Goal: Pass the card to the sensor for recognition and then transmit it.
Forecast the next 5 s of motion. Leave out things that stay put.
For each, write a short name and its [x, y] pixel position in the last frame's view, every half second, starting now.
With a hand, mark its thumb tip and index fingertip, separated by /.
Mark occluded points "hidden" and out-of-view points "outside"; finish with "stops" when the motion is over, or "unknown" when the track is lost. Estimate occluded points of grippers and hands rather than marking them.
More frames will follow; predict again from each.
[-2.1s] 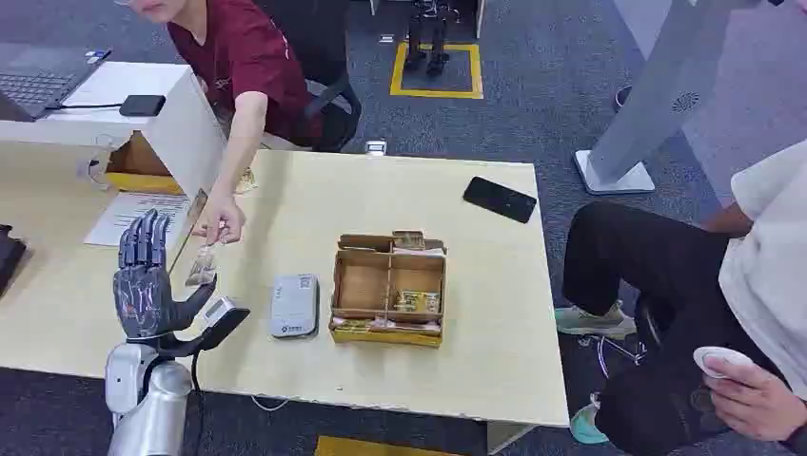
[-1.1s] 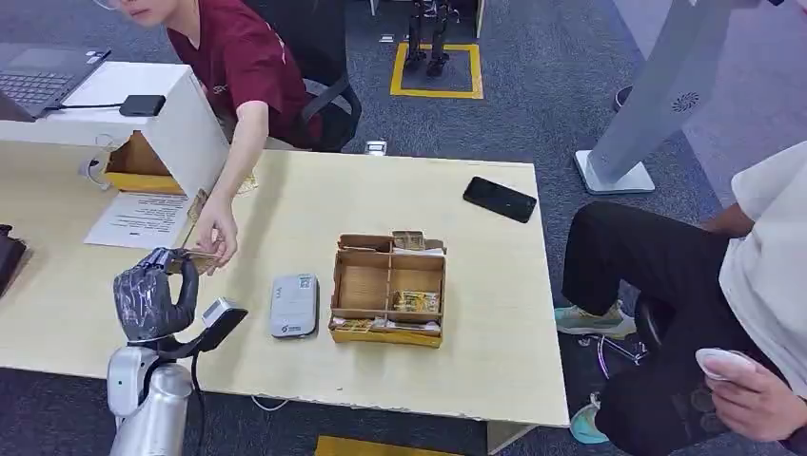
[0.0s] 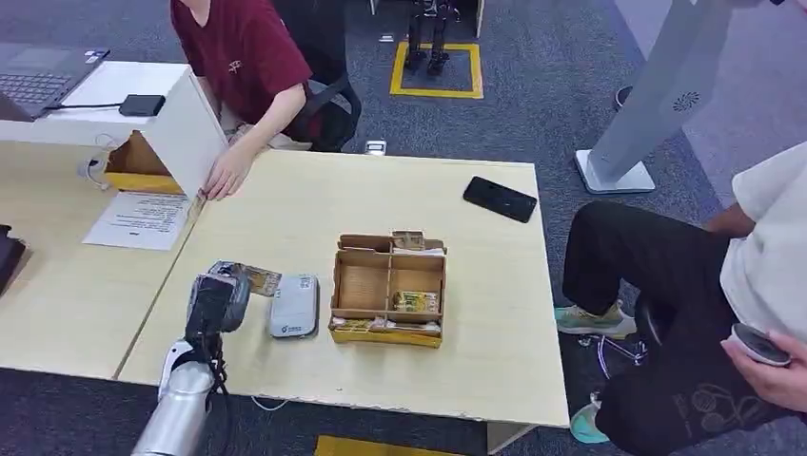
printed picture card: [255, 278] [271, 280] [279, 281] [280, 285] [289, 290] [300, 299] [301, 300] [294, 303] [297, 301] [306, 297] [251, 223]
light grey card reader: [294, 306] [294, 306] [294, 306] [294, 306] [294, 306] [300, 308] [301, 309] [300, 309] [304, 308] [311, 307] [311, 307]
round white device: [759, 345] [740, 339] [728, 341] [724, 336] [711, 338] [707, 344] [705, 346] [702, 349] [722, 348] [758, 344] [707, 333]
five-fingered robot hand: [242, 277]/[236, 266] [258, 278]/[253, 266] [266, 277]/[260, 265] [270, 282]/[264, 270] [279, 285]/[274, 274] [287, 292]/[281, 280] [289, 293]/[282, 281] [283, 295]/[278, 281] [287, 293]/[282, 281] [294, 291]/[289, 281] [237, 227]/[231, 217]
human hand on the left: [209, 181]/[204, 195] [208, 176]/[206, 190] [208, 174]/[207, 188] [222, 163]/[224, 179] [229, 157]/[231, 172] [225, 160]/[230, 180] [212, 174]/[221, 190] stops
human hand on the right: [770, 333]/[723, 341] [748, 330]/[706, 339] [732, 328]/[694, 341] [726, 324]/[690, 336] [713, 325]/[679, 338] [708, 329]/[675, 344] [705, 331]/[673, 348] [700, 334]/[671, 352] [725, 334]/[690, 346] [767, 331]/[723, 335] [702, 312]/[678, 335]

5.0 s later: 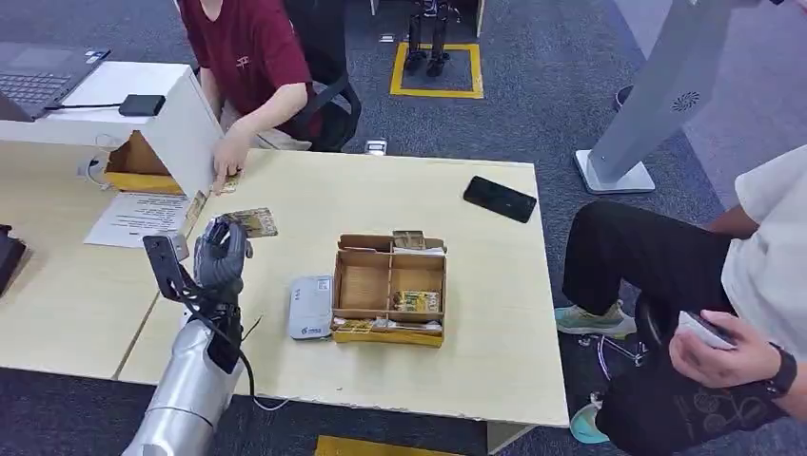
printed picture card: [251, 223] [245, 214] [206, 170] [202, 174] [237, 180] [230, 181] stops
round white device: [707, 333] [682, 320] [683, 326] [688, 331] [794, 300] hidden hidden hidden hidden hidden hidden
five-fingered robot hand: [237, 227]/[231, 217] [231, 219]/[223, 209] [180, 171]/[173, 157] [179, 176]/[169, 165] [216, 186]/[135, 161] [230, 186]/[150, 158] [274, 222]/[215, 164] [344, 323]/[325, 229] [343, 329]/[335, 254] [341, 341]/[347, 271] [340, 345]/[346, 276]
human hand on the left: [217, 170]/[216, 193] [235, 163]/[240, 180] [223, 152]/[228, 184] [223, 165]/[214, 183] [240, 180]/[242, 198] [221, 178]/[222, 195] [216, 173]/[214, 193] [218, 171]/[222, 188] [224, 173]/[227, 188] [260, 200]/[268, 214] [275, 252]/[291, 263]
human hand on the right: [702, 312]/[678, 335] [673, 300]/[656, 319] [675, 306]/[656, 325] [683, 309]/[662, 338] [778, 291]/[763, 311] outside outside outside [778, 264]/[780, 290] [774, 265]/[778, 291] [767, 266]/[771, 290]

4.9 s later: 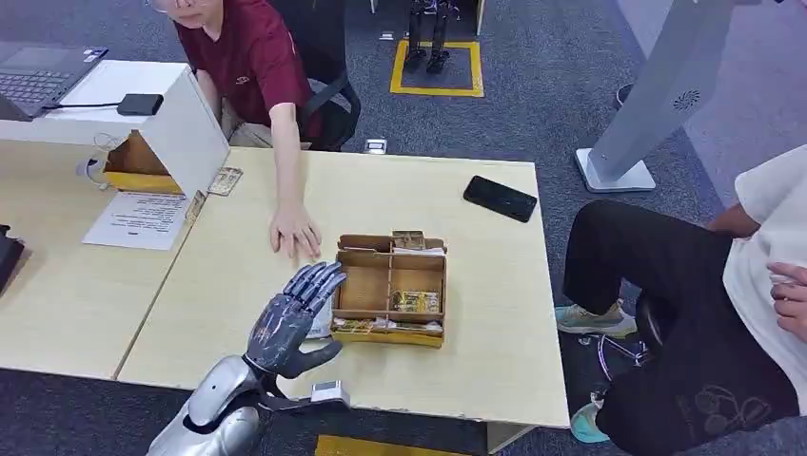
light grey card reader: [311, 307] [295, 304] [283, 302] stops
yellow picture card: [353, 325] [353, 325] [353, 325] [353, 325] [353, 325] [352, 327] [349, 331] [324, 293] [270, 196] hidden hidden
five-fingered robot hand: [340, 344]/[345, 275] [340, 347]/[348, 280] [341, 350]/[350, 285] [343, 354]/[353, 289] [347, 358]/[358, 292] [349, 353]/[359, 308] [345, 340]/[355, 328] [321, 294]/[328, 284] [261, 188]/[265, 177] [231, 153]/[226, 129] [222, 165]/[203, 120]
human hand on the left: [275, 249]/[293, 261] [274, 260]/[285, 273] [270, 257]/[278, 274] [262, 245]/[274, 261] [261, 254]/[279, 261] [264, 263]/[284, 270] [262, 263]/[283, 272] [263, 262]/[287, 271] [263, 259]/[291, 267] [255, 241]/[279, 250] [242, 212]/[256, 224]
human hand on the right: [768, 266]/[772, 290] [763, 267]/[767, 291] [760, 267]/[764, 291] [759, 264]/[763, 288] [756, 266]/[759, 288] [750, 273]/[754, 291] [750, 273]/[754, 292] outside [733, 292]/[734, 314] outside outside

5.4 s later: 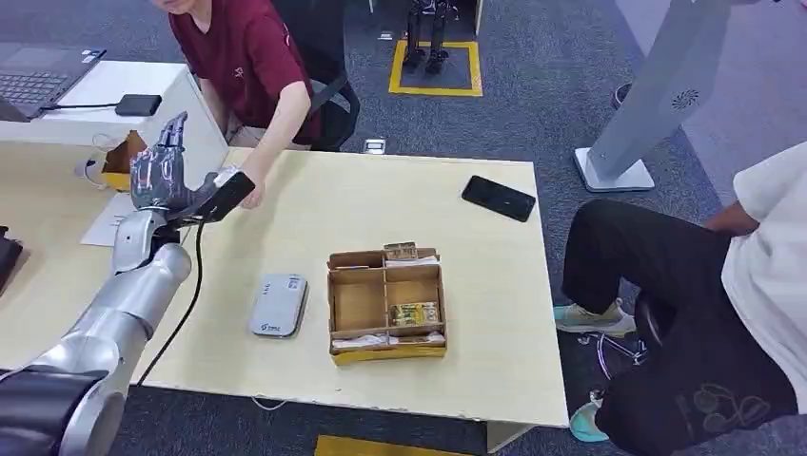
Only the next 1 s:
human hand on the left: [231, 189]/[237, 203] [217, 167]/[226, 193] [219, 166]/[225, 190]

